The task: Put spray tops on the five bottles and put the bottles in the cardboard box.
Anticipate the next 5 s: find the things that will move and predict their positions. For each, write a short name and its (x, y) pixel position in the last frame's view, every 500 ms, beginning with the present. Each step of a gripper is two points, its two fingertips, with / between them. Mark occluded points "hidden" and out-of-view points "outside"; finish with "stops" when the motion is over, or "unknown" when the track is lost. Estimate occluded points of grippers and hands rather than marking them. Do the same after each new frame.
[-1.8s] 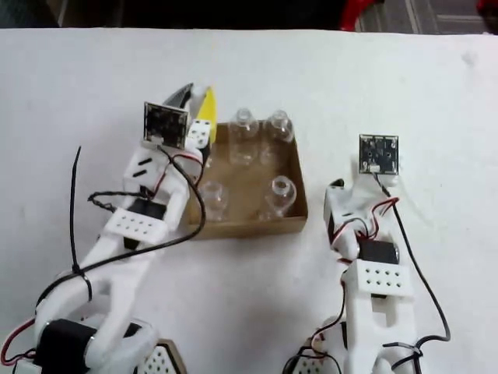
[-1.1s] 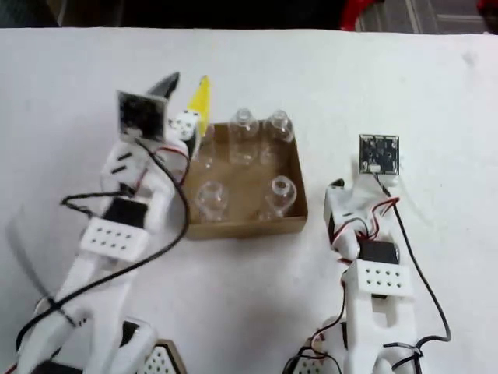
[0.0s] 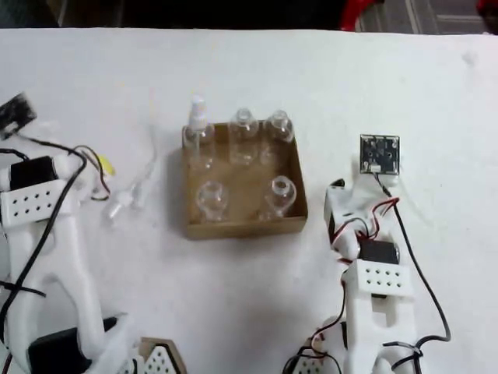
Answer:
white spray top with tube: (124, 198) (124, 198) (124, 198) (124, 198) hidden hidden hidden hidden hidden hidden (72, 173)
white spray top with tube: (145, 185) (145, 185) (145, 185) (145, 185) hidden hidden (124, 166) (117, 168) (125, 175) stops
left gripper: (73, 189)/(114, 172) (87, 203)/(124, 172) (111, 206)/(140, 178) (122, 198)/(135, 191) (140, 212)/(149, 208) (131, 205)/(139, 203) (104, 185)/(112, 183) (90, 178)/(98, 176) (62, 171)/(71, 168) (57, 173)/(76, 163) (52, 175)/(81, 158)

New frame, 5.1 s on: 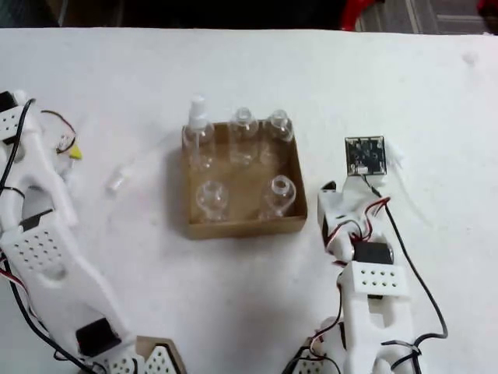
white spray top with tube: (72, 173) (74, 175) (77, 178) hidden hidden hidden hidden hidden hidden (100, 176) (104, 176)
left gripper: (51, 175)/(82, 157) (51, 180)/(80, 159) (51, 184)/(78, 161) (55, 188)/(82, 163) (61, 192)/(88, 165) (56, 178)/(78, 158) (48, 161)/(64, 148) (46, 149)/(57, 143) (63, 162)/(79, 156) (80, 175)/(101, 168) (91, 181)/(113, 174)

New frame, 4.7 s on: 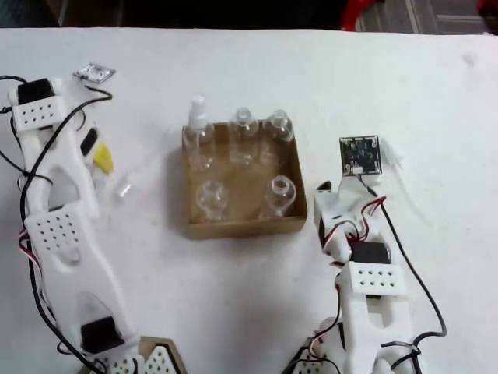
white spray top with tube: (100, 176) (106, 177) (111, 177) (111, 171) hidden hidden (155, 75) hidden (247, 25) (246, 34) (243, 51)
left gripper: (87, 181)/(110, 173) (94, 181)/(116, 175) (102, 182)/(122, 178) (103, 175)/(115, 175) (91, 142)/(104, 141) (94, 103)/(111, 103) (162, 42)/(186, 49) (220, 0)/(243, 0) (242, 2)/(264, 3) (240, 13)/(262, 15) (238, 31)/(258, 34)
right gripper: (329, 182)/(338, 184) (329, 182)/(338, 184) (329, 182)/(338, 184) (329, 182)/(338, 184) (329, 182)/(338, 184) (329, 182)/(339, 184) (333, 181)/(342, 183) (344, 176)/(353, 179) stops

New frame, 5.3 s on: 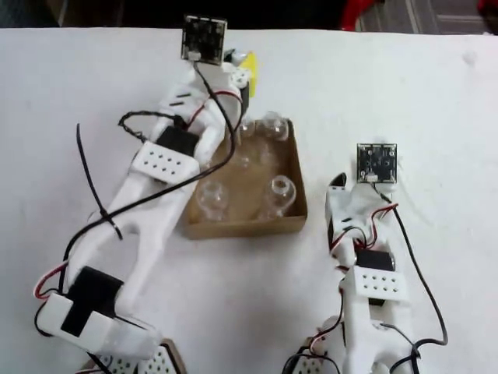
white spray top with tube: (240, 67) (238, 87) (239, 99) (241, 106) (243, 113) (241, 118) (239, 121) stops
left gripper: (235, 49)/(253, 51) (234, 71)/(251, 74) (235, 84)/(253, 88) (237, 91)/(257, 96) (240, 98)/(261, 104) (237, 98)/(265, 105) (184, 75)/(222, 78) (86, 113)/(132, 112) (66, 168)/(108, 158) (97, 182)/(128, 157) (115, 187)/(144, 147)

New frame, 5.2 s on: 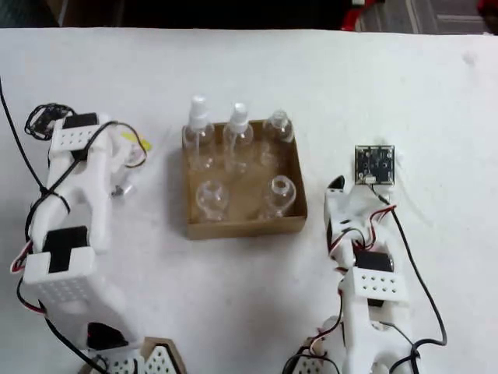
white spray top with tube: (132, 182) (132, 182) (127, 179) (118, 177) (120, 179) (125, 179) (130, 179) (132, 176) (134, 177) (134, 178) (130, 178)
left gripper: (118, 193)/(150, 147) (128, 196)/(157, 152) (125, 197)/(150, 157) (112, 196)/(127, 169) (112, 194)/(123, 179) (117, 195)/(134, 172) (121, 196)/(146, 165) (128, 195)/(153, 164) (131, 195)/(152, 165) (131, 194)/(145, 169) (109, 190)/(117, 175)

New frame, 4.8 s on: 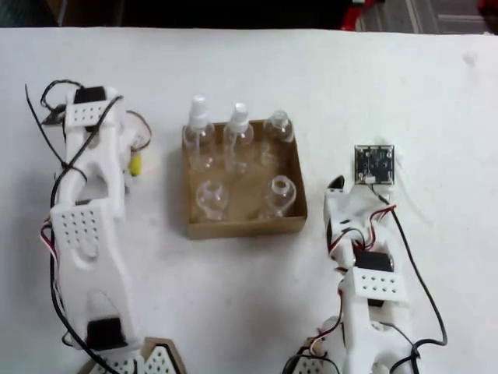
white spray top with tube: (130, 178) hidden hidden hidden (93, 184) (94, 180) (93, 170) hidden hidden (116, 134) (167, 140)
left gripper: (128, 192)/(135, 175) (80, 185)/(90, 175) (77, 185)/(90, 182) (78, 190)/(94, 188) (80, 185)/(100, 180) (83, 179)/(105, 173) (85, 172)/(102, 168) (92, 144)/(112, 141) (102, 115)/(127, 112) (112, 112)/(137, 117) (170, 111)/(193, 125)

